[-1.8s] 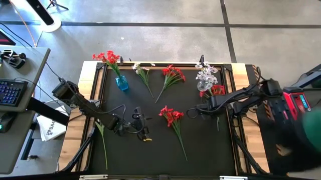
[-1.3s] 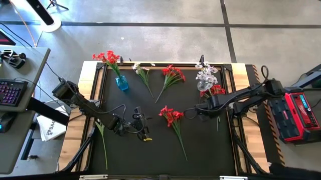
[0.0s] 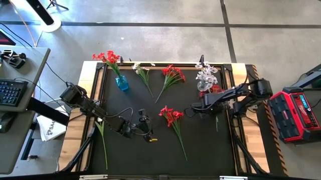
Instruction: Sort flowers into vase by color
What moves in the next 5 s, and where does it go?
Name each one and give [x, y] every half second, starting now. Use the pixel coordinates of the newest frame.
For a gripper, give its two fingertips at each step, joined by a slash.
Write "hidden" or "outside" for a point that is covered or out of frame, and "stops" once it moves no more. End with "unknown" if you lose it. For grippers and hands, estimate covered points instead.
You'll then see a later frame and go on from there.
white tulip: [208, 102] [207, 109] [206, 116] [205, 119] [204, 120] [202, 121] [192, 127] [195, 135] [196, 137] [197, 133] [205, 123]
red flower bunch: [213, 103] [211, 110] [208, 118] [207, 121] stops
right gripper: [205, 102]/[208, 102] [205, 110]/[207, 109] [204, 118]/[207, 117] [204, 122]/[206, 121] [204, 123]/[206, 122] [201, 126]/[205, 124] [191, 138]/[200, 134] [191, 136]/[202, 131] [190, 132]/[198, 128] [191, 127]/[195, 125] [199, 117]/[201, 115]

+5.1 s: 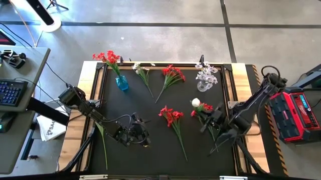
white tulip: [207, 121] [198, 139] [197, 141] [196, 143] [194, 141] [191, 134] [188, 126] [184, 123] [182, 123] [198, 109] [210, 92]
left gripper: [150, 120]/[152, 128] [171, 123]/[171, 141] [176, 126]/[175, 143] [182, 128]/[179, 144] [184, 128]/[181, 142] [182, 124]/[181, 133] [180, 120]/[180, 125] [177, 119]/[179, 122] [177, 120]/[178, 122] [167, 116]/[172, 126] [162, 116]/[169, 129]
right gripper: [200, 114]/[202, 112] [189, 135]/[190, 132] [188, 137]/[188, 135] [186, 139]/[186, 137] [185, 140]/[186, 136] [185, 138]/[188, 131] [184, 136]/[190, 126] [182, 128]/[190, 118] [183, 124]/[191, 115] [200, 111]/[203, 107] [212, 94]/[213, 92]

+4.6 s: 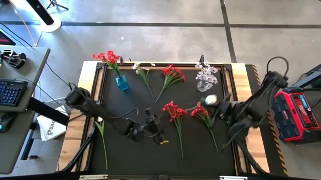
white tulip: [202, 105] [212, 89] [222, 72] [222, 69] [215, 72] [211, 76] [208, 80] stops
left gripper: [165, 115]/[171, 127] [161, 116]/[168, 129] [158, 118]/[165, 130] [157, 118]/[164, 131] [157, 118]/[164, 131] [157, 118]/[164, 131] [155, 119]/[162, 132] [153, 114]/[157, 129] [161, 99]/[161, 113] [159, 88]/[167, 95] [161, 89]/[164, 92]
right gripper: [205, 107]/[206, 105] [214, 91]/[215, 89] [223, 75]/[224, 72] [221, 72]/[222, 69] [216, 74]/[217, 71] [214, 74]/[217, 69] [210, 85]/[215, 75] [201, 116]/[206, 103] [193, 141]/[200, 130] [191, 141]/[197, 131] [190, 139]/[195, 130]

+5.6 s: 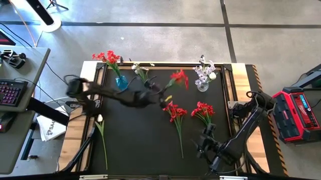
red flower bunch: [172, 85] [136, 83] [120, 67] [122, 62] [124, 62] [126, 62] [125, 64] [120, 68] stops
left gripper: [161, 91]/[163, 93] [136, 88]/[138, 89] [120, 71]/[123, 72] [120, 65]/[123, 66] [122, 65]/[125, 66] [123, 65]/[126, 66] [122, 61]/[127, 66] [121, 61]/[127, 67] [129, 74]/[139, 79] [133, 102]/[142, 111] [113, 125]/[125, 133]

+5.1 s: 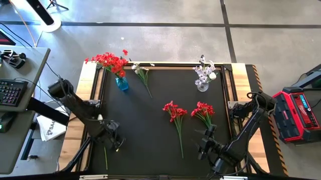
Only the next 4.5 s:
white tulip: [102, 139] [102, 139] [102, 139] [103, 139] [112, 135] [132, 136] [145, 139] [157, 139] [165, 135] [173, 131]
left gripper: [109, 130]/[121, 138] [104, 136]/[115, 140] [101, 141]/[109, 141] [103, 140]/[106, 141] [110, 137]/[112, 138] [134, 134]/[135, 136] [154, 134]/[154, 136] [166, 133]/[166, 136] [169, 128]/[170, 134] [169, 122]/[172, 131]
right gripper: [191, 139]/[195, 130] [191, 139]/[195, 130] [191, 139]/[195, 130] [191, 139]/[195, 130] [193, 145]/[199, 133] [195, 150]/[200, 136] [193, 151]/[195, 137] [189, 146]/[191, 131] [189, 141]/[193, 126] [189, 136]/[196, 123]

